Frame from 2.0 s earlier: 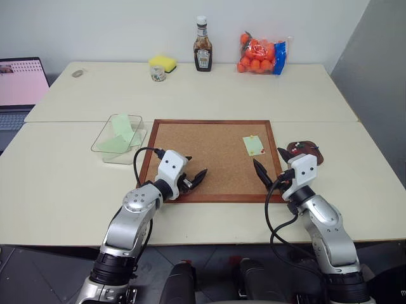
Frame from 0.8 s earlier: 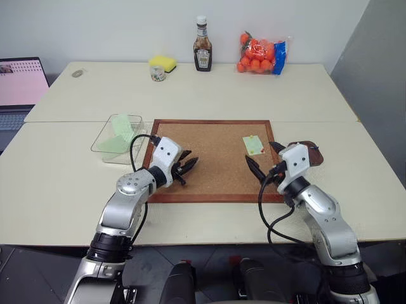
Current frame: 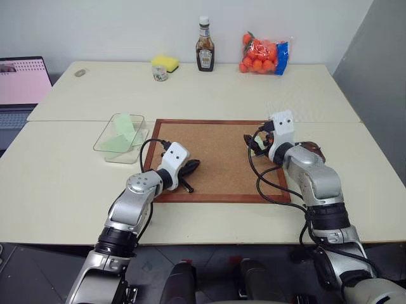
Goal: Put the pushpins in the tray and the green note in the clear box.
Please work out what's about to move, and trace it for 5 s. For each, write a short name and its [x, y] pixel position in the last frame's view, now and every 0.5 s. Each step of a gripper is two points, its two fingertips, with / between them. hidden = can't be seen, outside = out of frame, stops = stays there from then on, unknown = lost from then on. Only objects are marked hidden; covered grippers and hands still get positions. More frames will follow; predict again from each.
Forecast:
right gripper: [244, 135]/[263, 127] [242, 136]/[259, 130] [249, 138]/[257, 135] [252, 137]/[256, 135] [252, 129]/[255, 127] [298, 139]/[301, 137] [304, 151]/[308, 149] [299, 152]/[313, 143] [259, 151]/[273, 146] [259, 151]/[272, 148] [261, 152]/[270, 149]

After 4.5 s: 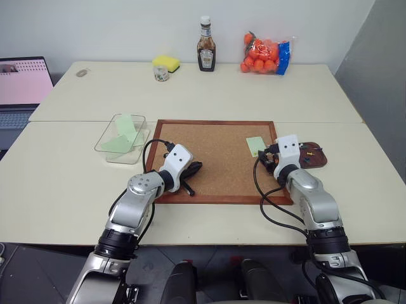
right gripper: [259, 151]/[272, 148] [261, 152]/[270, 149] [264, 153]/[268, 150] [267, 152]/[270, 151] [275, 135]/[277, 133] [304, 148]/[306, 146] [303, 151]/[307, 149] [307, 155]/[318, 149] [306, 155]/[320, 148] [296, 140]/[313, 136] [247, 151]/[269, 144]

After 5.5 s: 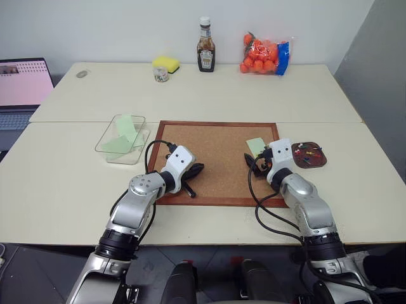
green note: [258, 148] [258, 148] [258, 147] [259, 141] [255, 142] [240, 137] [234, 142] [233, 143] [233, 146] [232, 148] [229, 149]
left gripper: [203, 163]/[205, 165] [203, 163]/[205, 165] [203, 163]/[205, 165] [203, 163]/[205, 165] [207, 145]/[216, 158] [223, 127]/[235, 151] [228, 130]/[237, 149] [231, 141]/[235, 149] [232, 148]/[234, 150] [230, 150]/[232, 151] [227, 148]/[229, 150]
right gripper: [244, 153]/[265, 146] [251, 154]/[261, 151] [256, 152]/[259, 150] [256, 137]/[258, 135] [251, 137]/[253, 136] [238, 134]/[240, 132] [231, 138]/[233, 136] [230, 136]/[232, 135] [232, 132]/[233, 130] [245, 130]/[249, 126] [290, 144]/[301, 137]

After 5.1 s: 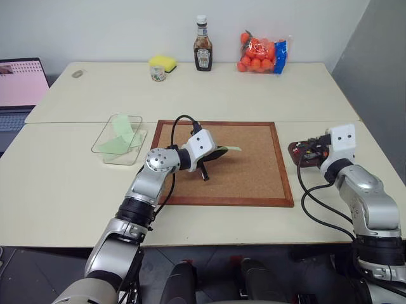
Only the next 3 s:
green note: [229, 149] [228, 148] [223, 142] [198, 127] [126, 110] [111, 118] [117, 127]
left gripper: [226, 148]/[228, 150] [226, 148]/[228, 149] [221, 143]/[223, 144] [195, 129]/[198, 130] [126, 116]/[129, 117] [107, 125]/[113, 126] [105, 130]/[119, 129]
right gripper: [299, 147]/[311, 139] [299, 152]/[314, 143] [296, 148]/[311, 140] [276, 142]/[291, 134] [207, 147]/[222, 126] [187, 149]/[199, 127] [188, 149]/[200, 127]

